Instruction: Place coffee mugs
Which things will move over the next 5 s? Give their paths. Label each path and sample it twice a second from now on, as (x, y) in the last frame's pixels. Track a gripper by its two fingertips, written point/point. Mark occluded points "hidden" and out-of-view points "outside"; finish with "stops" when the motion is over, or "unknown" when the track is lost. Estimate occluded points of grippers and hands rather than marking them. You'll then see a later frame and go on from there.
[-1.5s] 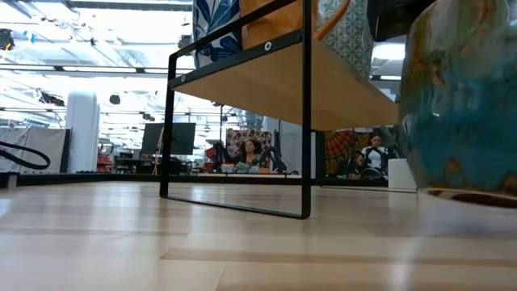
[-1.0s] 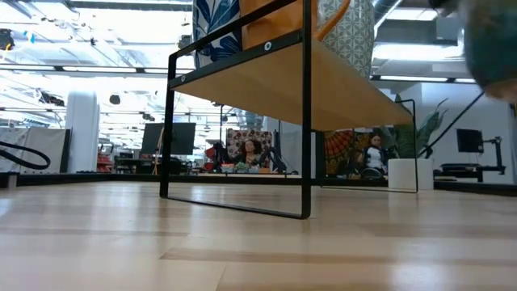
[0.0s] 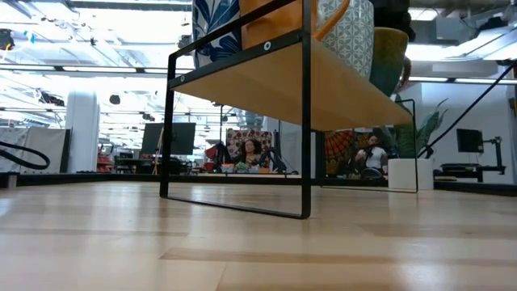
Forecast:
robot's left gripper: outside outside outside outside outside (198, 15)/(198, 12) (158, 36)/(158, 36) (142, 57)/(142, 57) (132, 64)/(132, 64) (128, 72)/(128, 72) (128, 72)/(128, 72)
robot's right gripper: (381, 71)/(383, 72) (372, 72)/(379, 75) (380, 57)/(387, 62) (411, 19)/(417, 26) (406, 35)/(409, 44) (415, 27)/(416, 37) (415, 26)/(417, 36) (415, 26)/(417, 37) (419, 32)/(421, 41) (426, 43)/(428, 53) (436, 66)/(436, 67)

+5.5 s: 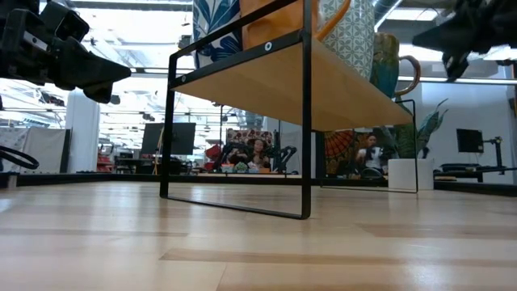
robot's right gripper: (412, 44)/(412, 44) (422, 61)/(422, 61) (431, 71)/(431, 71) (420, 73)/(420, 73) (418, 83)/(417, 84) (422, 87)/(422, 87) (415, 90)/(415, 90) (421, 87)/(420, 88) stops

